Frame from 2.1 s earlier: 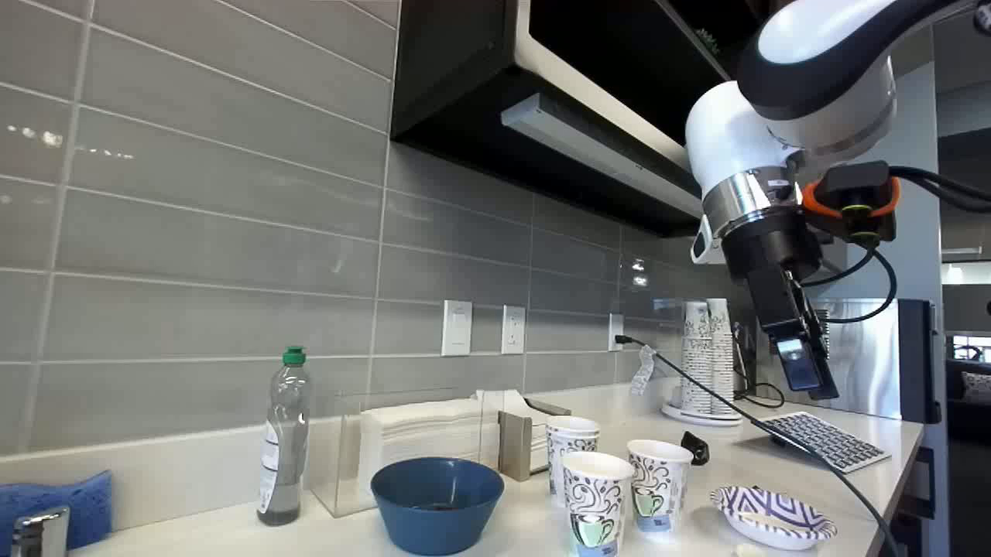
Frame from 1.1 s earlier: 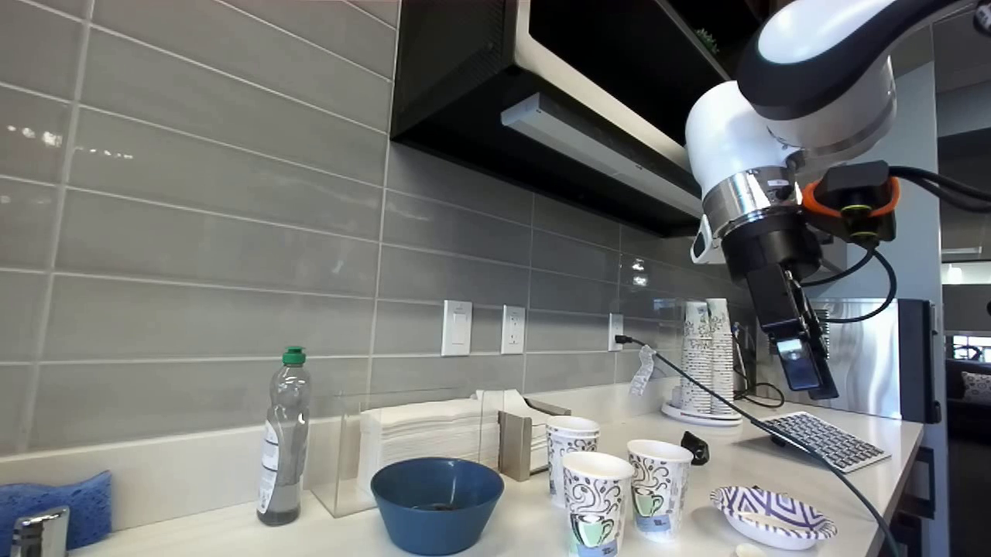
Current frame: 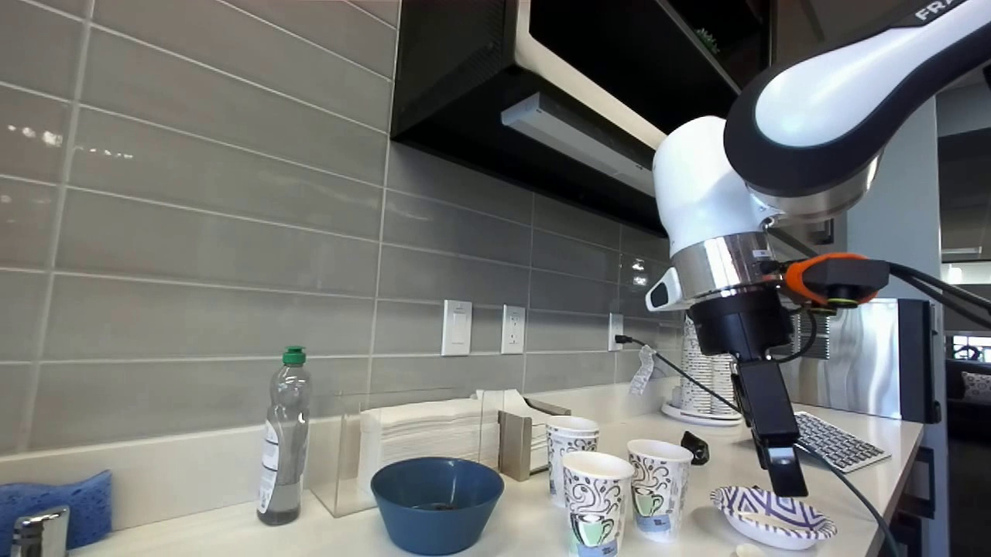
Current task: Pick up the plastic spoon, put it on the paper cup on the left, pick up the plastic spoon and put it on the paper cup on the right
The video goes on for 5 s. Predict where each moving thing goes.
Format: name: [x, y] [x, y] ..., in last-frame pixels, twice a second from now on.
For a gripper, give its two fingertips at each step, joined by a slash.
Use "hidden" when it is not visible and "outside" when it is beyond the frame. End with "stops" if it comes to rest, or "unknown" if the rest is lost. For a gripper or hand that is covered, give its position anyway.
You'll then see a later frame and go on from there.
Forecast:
cream plastic spoon: hidden hidden hidden hidden hidden hidden hidden hidden hidden [692, 492] [665, 429]
gripper: [775, 467]/[789, 493] [726, 475]/[728, 504] [705, 501]/[704, 537] [701, 535]/outside outside outside outside outside outside [714, 524]/[716, 530] [687, 426]/[688, 429]

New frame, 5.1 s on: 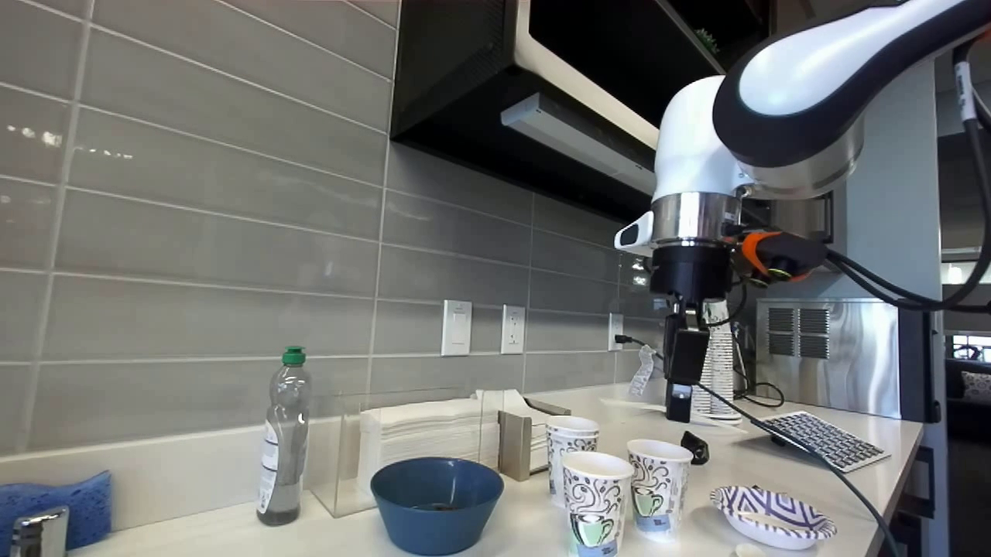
cream plastic spoon: [657, 408] [620, 423] [601, 440] [596, 450] [594, 456] stops
gripper: [676, 418]/[678, 420] [635, 428]/[635, 430] [615, 448]/[614, 450] [611, 456]/[610, 458] [610, 458]/[609, 461] [609, 459]/[608, 464] [610, 443]/[603, 458] [681, 436]/[670, 451] [800, 495]/[783, 511] [842, 538]/[797, 551] [848, 547]/outside

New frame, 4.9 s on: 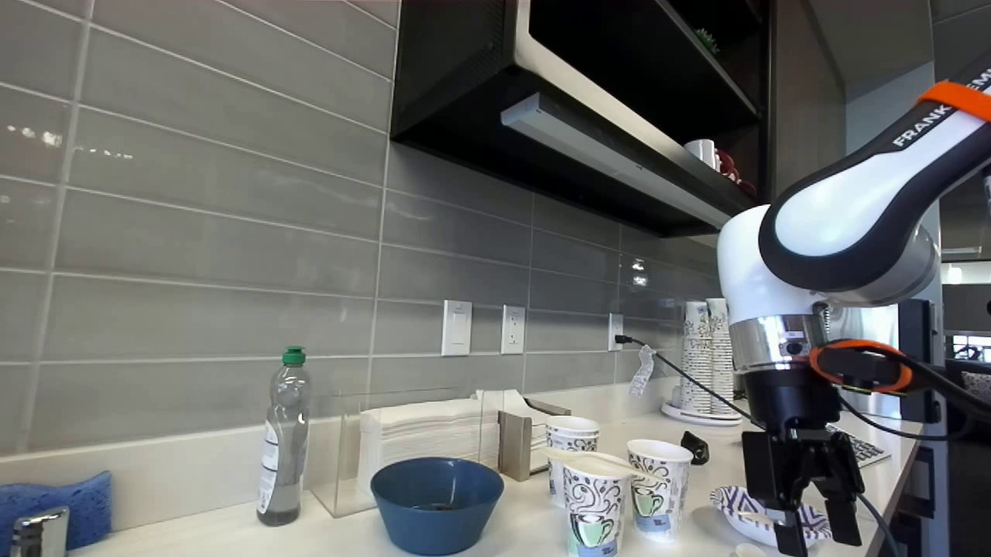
cream plastic spoon: [753, 552] [753, 552] [753, 552] [753, 552] [753, 552] [753, 552] [755, 553] [758, 554] [771, 521] [789, 471] [790, 456]
gripper: [847, 542]/[796, 554] outside outside outside outside outside outside outside [811, 539]/[801, 540] [820, 478]/[811, 481] [807, 460]/[799, 463]

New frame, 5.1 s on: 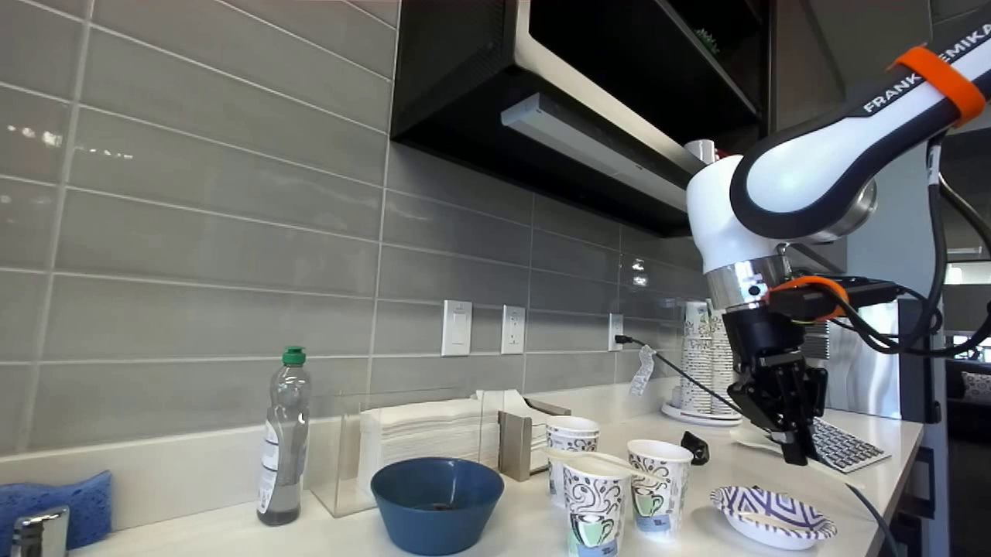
cream plastic spoon: [790, 455] [769, 436] [731, 429] [696, 429] [677, 435] [670, 440] [667, 445] stops
gripper: [807, 460]/[799, 462] [782, 438]/[777, 441] [741, 430]/[737, 433] [704, 430]/[701, 432] [688, 437]/[685, 439] [680, 443]/[678, 446] [678, 448]/[676, 451] [677, 448]/[674, 452] [678, 433]/[668, 447] [699, 395]/[686, 411] [719, 362]/[705, 372]

